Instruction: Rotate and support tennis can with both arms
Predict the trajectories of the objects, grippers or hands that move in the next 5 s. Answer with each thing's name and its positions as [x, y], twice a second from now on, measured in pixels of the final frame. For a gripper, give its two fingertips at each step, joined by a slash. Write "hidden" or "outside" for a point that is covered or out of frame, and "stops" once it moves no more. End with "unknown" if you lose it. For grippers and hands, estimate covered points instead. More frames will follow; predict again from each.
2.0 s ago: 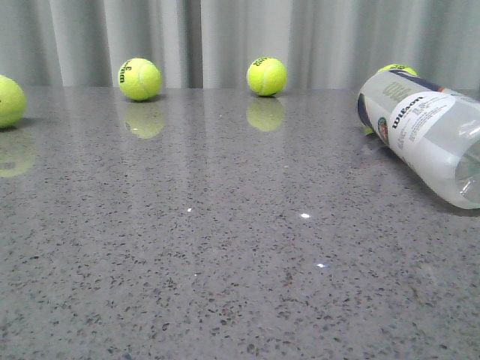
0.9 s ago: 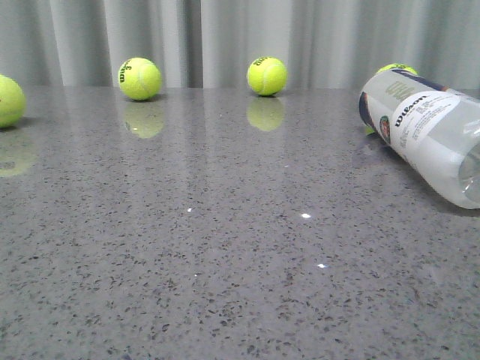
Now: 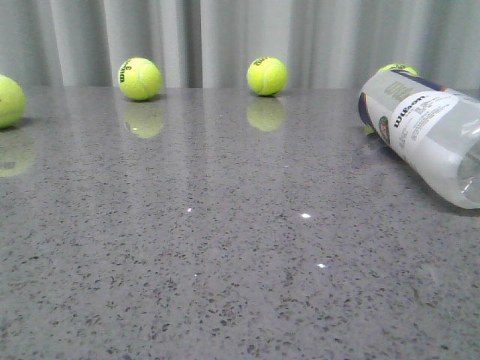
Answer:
Wilson tennis ball can: [431, 136] [428, 136] [426, 136] [428, 136] [432, 136] [411, 115] [350, 64] [275, 109] [260, 133] stops
robot's right gripper: outside outside outside [436, 19]/outside [404, 98]/[472, 116] [408, 99]/[460, 112] [332, 17]/[371, 21] [263, 98]/[264, 80] [261, 128]/[258, 108] [260, 137]/[257, 111] [285, 34]/[299, 20]

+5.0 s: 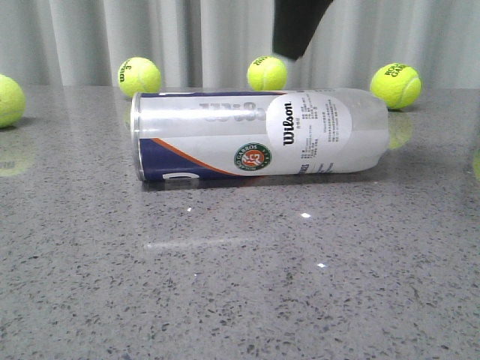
robot's left gripper: outside outside outside outside outside outside outside outside [46, 90]/[73, 47] [126, 117]/[153, 75] [170, 110]/[180, 93]
robot's right gripper: [285, 34]/[299, 20] outside outside outside outside outside stops

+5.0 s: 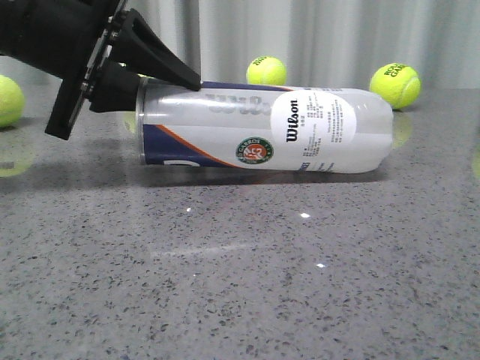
Wilson tennis ball can: [265, 127] [254, 91] [198, 50] [115, 43] [109, 58] [112, 60] [126, 57] [139, 54] [147, 53] stops
robot's left gripper: [170, 110]/[180, 93] [191, 66]/[192, 63] outside outside outside outside outside outside outside outside outside

